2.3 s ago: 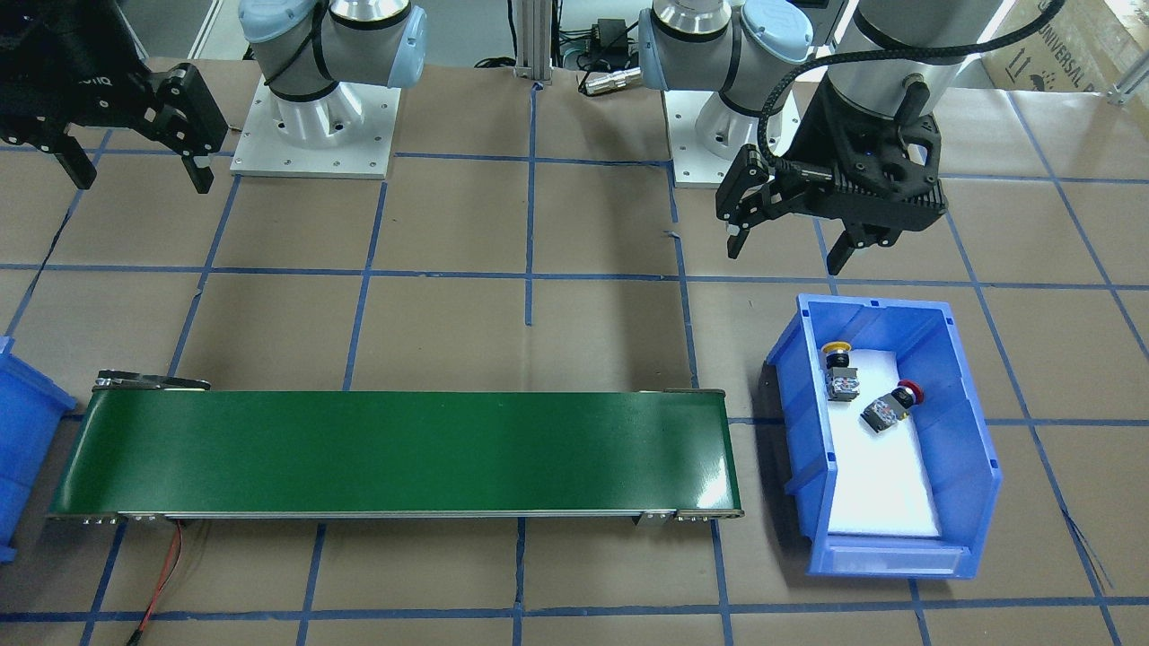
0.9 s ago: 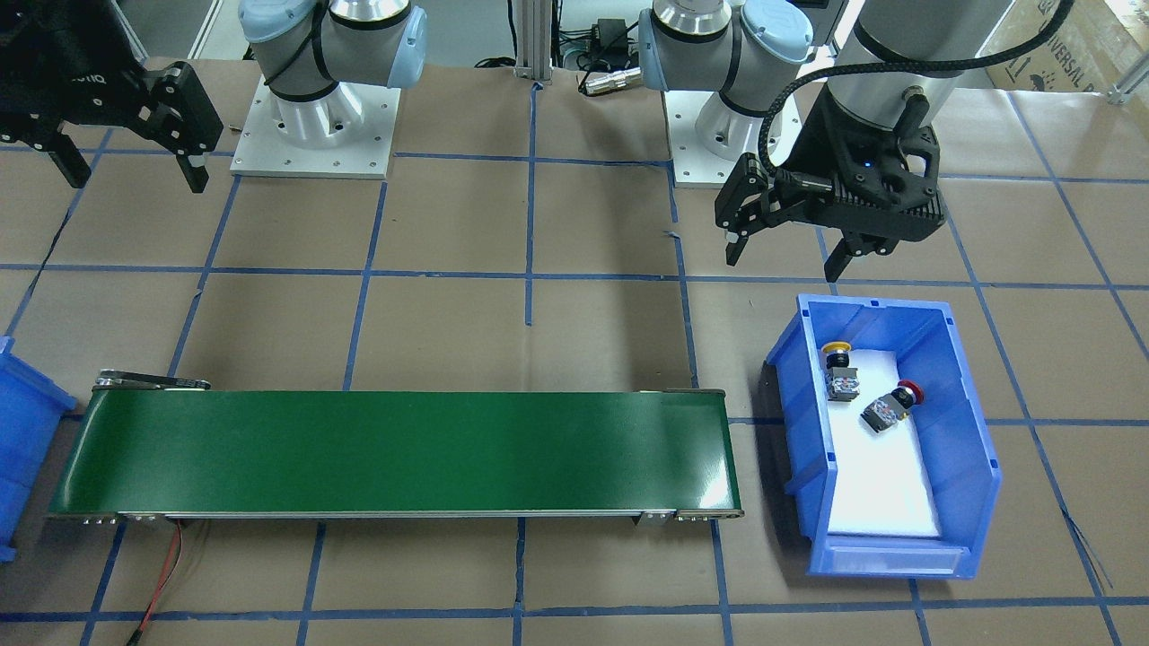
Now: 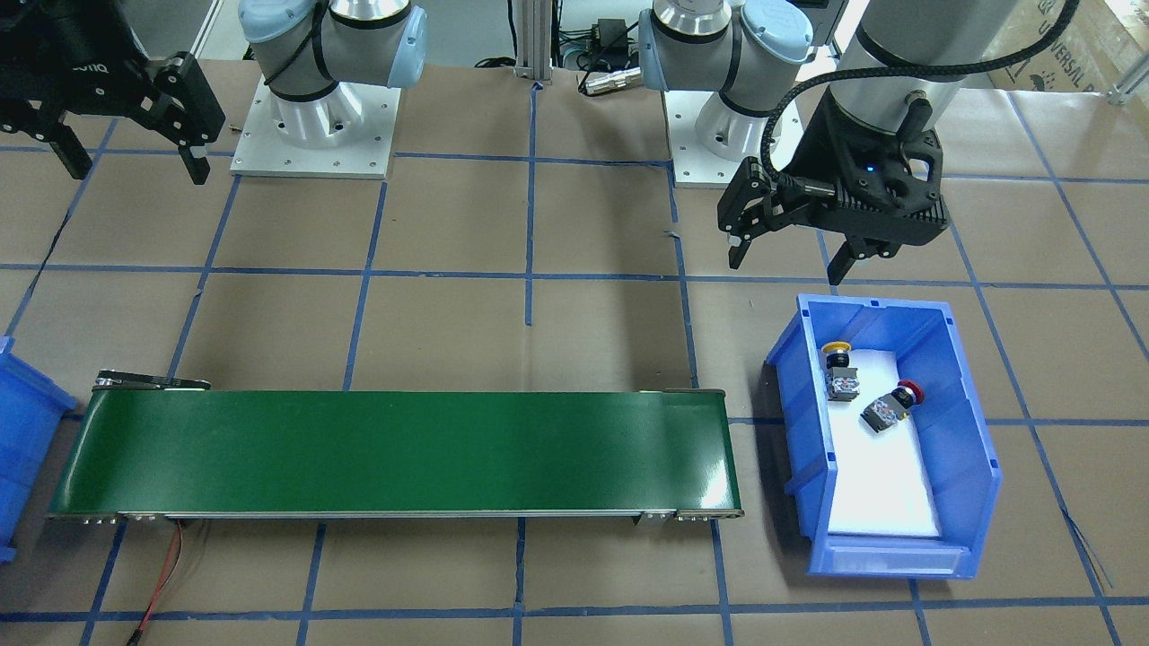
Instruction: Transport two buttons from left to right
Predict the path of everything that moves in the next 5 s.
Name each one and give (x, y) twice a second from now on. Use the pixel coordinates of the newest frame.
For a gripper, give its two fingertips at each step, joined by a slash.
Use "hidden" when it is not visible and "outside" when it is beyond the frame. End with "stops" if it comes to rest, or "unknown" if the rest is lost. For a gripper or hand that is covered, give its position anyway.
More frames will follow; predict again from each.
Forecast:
robot's left gripper: (825, 279)/(735, 264) (826, 279)/(736, 264) (830, 281)/(740, 267) (952, 306)/(863, 287) (1027, 352)/(950, 334) (993, 388)/(922, 378) (954, 391)/(886, 383) (930, 386)/(865, 381) (910, 376)/(847, 373) (897, 372)/(839, 370) (873, 373)/(827, 371)
robot's right gripper: (200, 181)/(89, 175) (202, 179)/(92, 174) (216, 199)/(110, 197) (217, 243)/(115, 241) stops

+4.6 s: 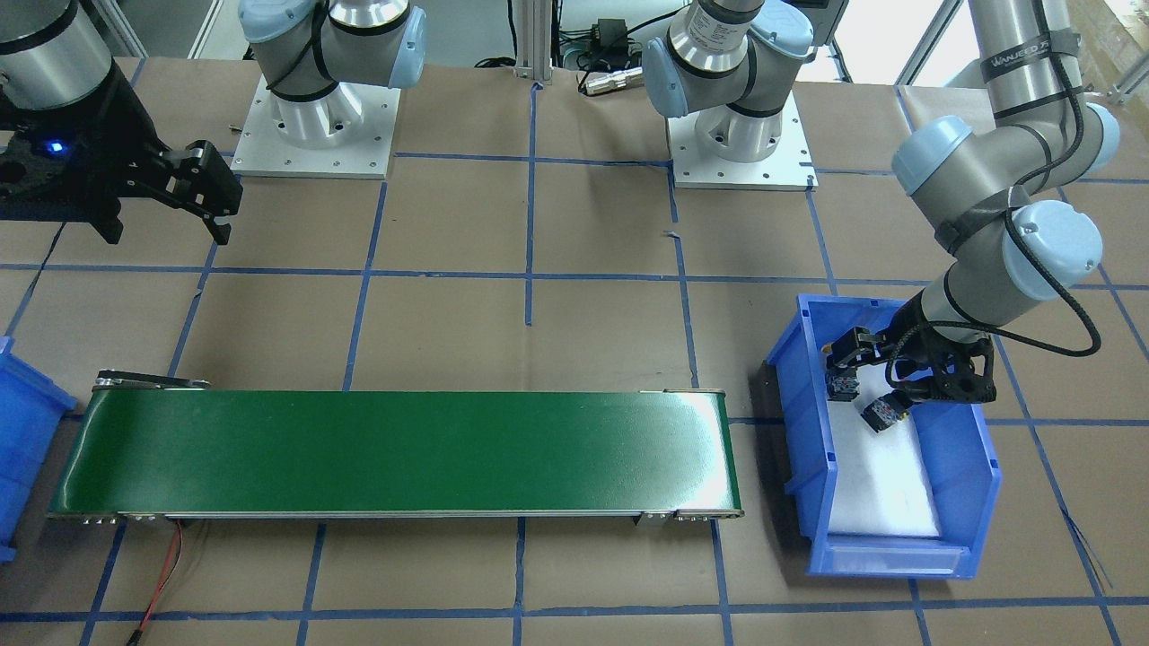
yellow-capped push button: (840, 371) (840, 371) (840, 371) (841, 372) (842, 373) (843, 374) (852, 369) (872, 357) (877, 359) (855, 379) (765, 412)
robot's left gripper: (894, 373)/(837, 370) (870, 371)/(824, 370) (859, 369)/(823, 369) (856, 370)/(820, 370) (858, 376)/(822, 375) (854, 377)/(826, 377) (866, 374)/(841, 374) (885, 360)/(858, 360) (922, 354)/(892, 354) (872, 377)/(839, 378) (750, 421)/(719, 425)
robot's right gripper: (223, 239)/(122, 237) (224, 238)/(123, 236) (248, 243)/(147, 245) (247, 264)/(145, 266) (246, 262)/(143, 264) (245, 257)/(142, 259) stops

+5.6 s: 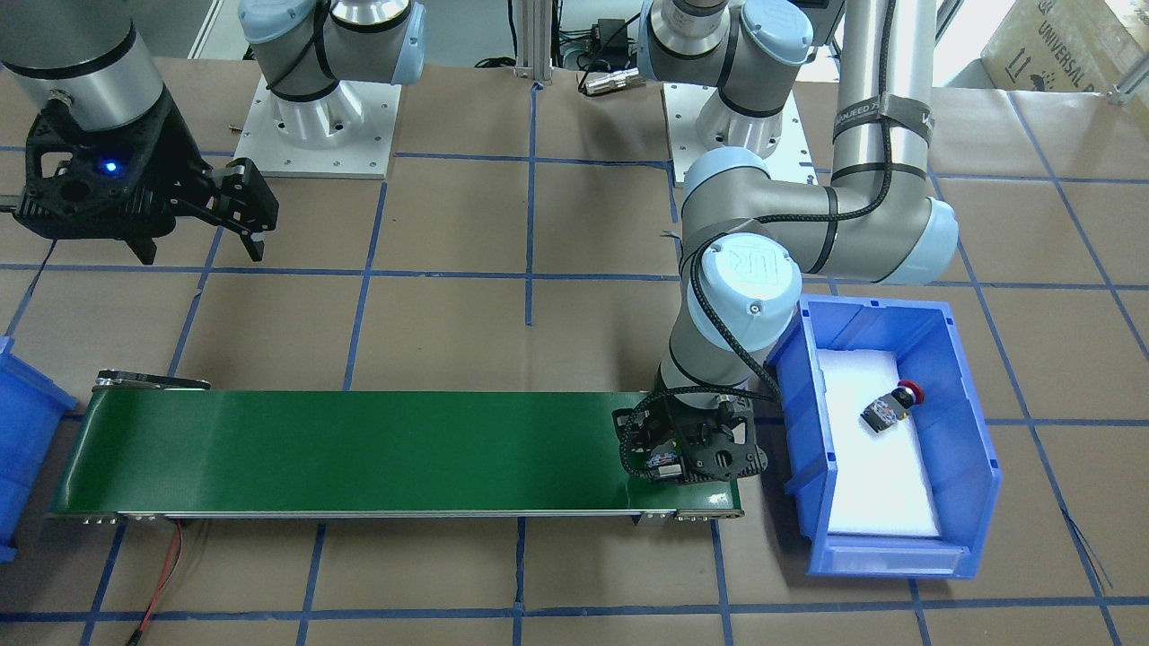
yellow-capped push button: (657, 450) (642, 450) (629, 450) (619, 450) (608, 450) (596, 450) (584, 450) (573, 450) (562, 450) (550, 450) (538, 451)
robot's left gripper: (680, 449)/(644, 454) (706, 439)/(634, 447) (801, 439)/(724, 438) (905, 421)/(829, 419) (934, 424)/(859, 396) (948, 424)/(881, 379) (921, 428)/(860, 386) (913, 431)/(854, 389) stops
robot's right gripper: (256, 256)/(156, 258) (256, 258)/(156, 260) (251, 260)/(151, 262) (250, 259)/(149, 263) (250, 258)/(149, 263) (252, 259)/(152, 264) (252, 259)/(153, 263) (267, 268)/(169, 274) (339, 309)/(245, 322) (439, 365)/(357, 389) (488, 370)/(415, 397)

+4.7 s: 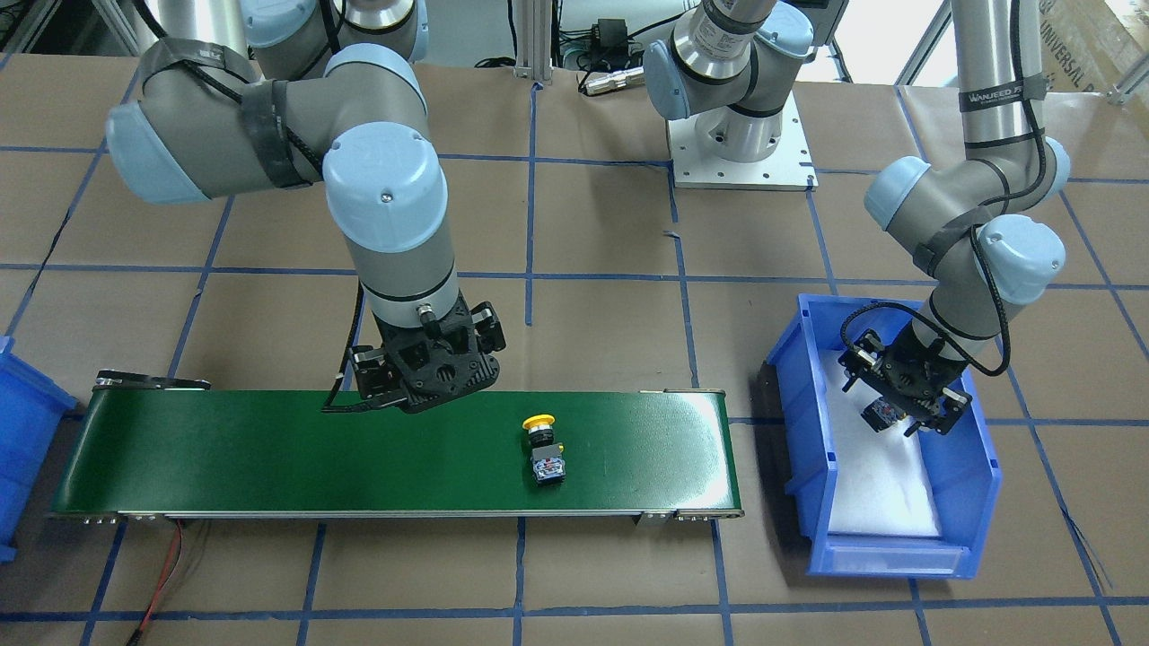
yellow-capped push button: (544, 450) (533, 451) (521, 452) (512, 452) hidden hidden hidden hidden (189, 422) hidden hidden
red-capped push button: (890, 406) (892, 405) (893, 404) (894, 403) (896, 394) (898, 386) (874, 383) (829, 383) (795, 384) hidden hidden
robot's left gripper: (904, 431)/(848, 390) (906, 431)/(852, 392) (892, 426)/(865, 408) (897, 426)/(870, 409) (942, 423)/(912, 405) (933, 412)/(899, 396) (902, 410)/(867, 399) (854, 414)/(819, 410) (785, 416)/(751, 416) (711, 429)/(678, 432) (683, 453)/(651, 457)
robot's right gripper: (472, 370)/(397, 397) (491, 377)/(416, 397) (504, 412)/(429, 413) (524, 442)/(449, 444) (529, 448)/(456, 456) (519, 453)/(466, 459) (501, 455)/(472, 459) (397, 446)/(362, 453) (157, 401)/(115, 405) outside outside

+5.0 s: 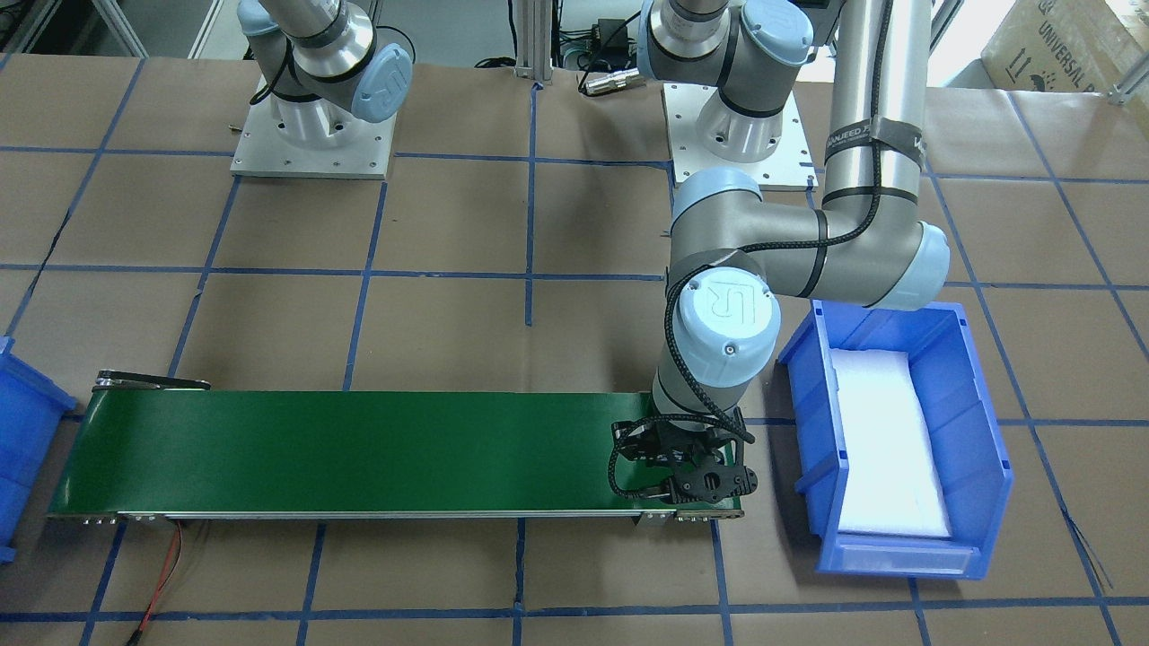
red-capped push button: hidden hidden (643, 449) (634, 449) (622, 450) (612, 450) (600, 450) (587, 450) (575, 450) (564, 450) (552, 450)
robot's left gripper: (683, 454)/(651, 458) (703, 455)/(637, 464) (785, 442)/(709, 441) (882, 424)/(805, 412) (933, 411)/(850, 395) (962, 341)/(874, 328) (941, 297)/(853, 281) (929, 288)/(841, 271) (915, 281)/(828, 265) (846, 283)/(760, 268) (838, 285)/(752, 270)
robot's right gripper: outside outside outside outside outside outside outside outside (3, 354)/outside (172, 363)/(44, 379) (253, 370)/(135, 387)

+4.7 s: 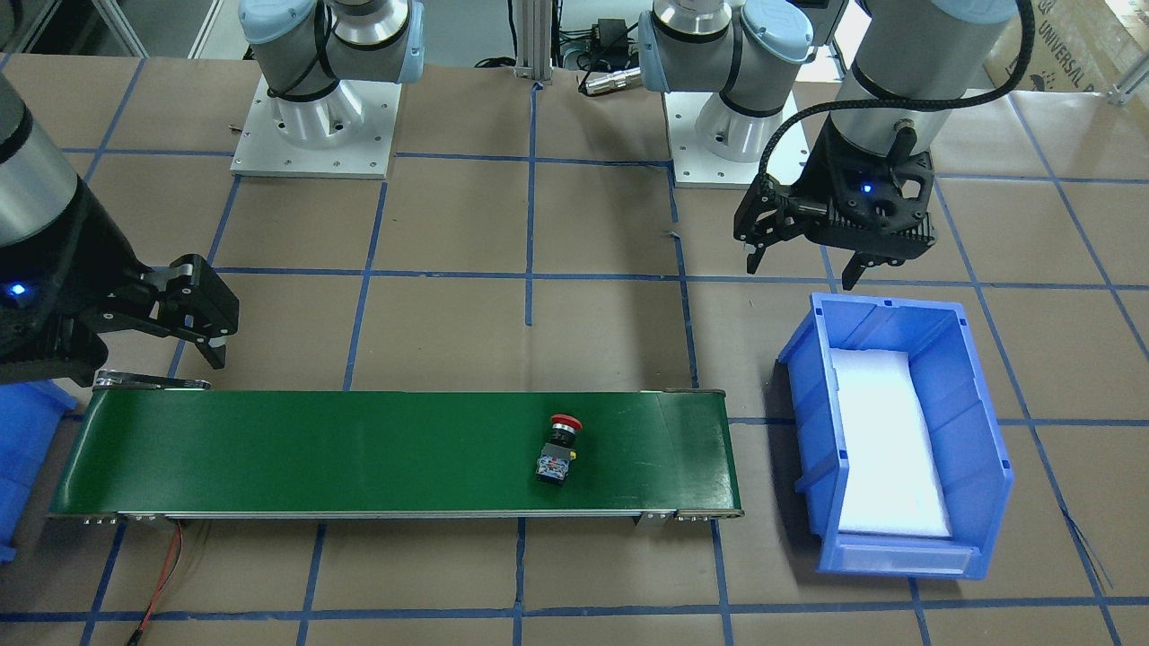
red-capped push button: (558, 450) (546, 450) (533, 450) (521, 451) (508, 453) (495, 454) (483, 454) hidden hidden (336, 476) hidden
robot's left gripper: (839, 285)/(753, 270) (841, 284)/(755, 269) (855, 299)/(768, 284) stops
robot's right gripper: (215, 361)/(93, 377) (313, 395)/(203, 407) (398, 458)/(307, 451) (423, 474)/(342, 456) (493, 458)/(416, 445) (514, 450)/(440, 439) (515, 456)/(443, 445) (505, 463)/(450, 456) (473, 472)/(441, 469) (332, 487)/(293, 489) (73, 450)/(28, 454)

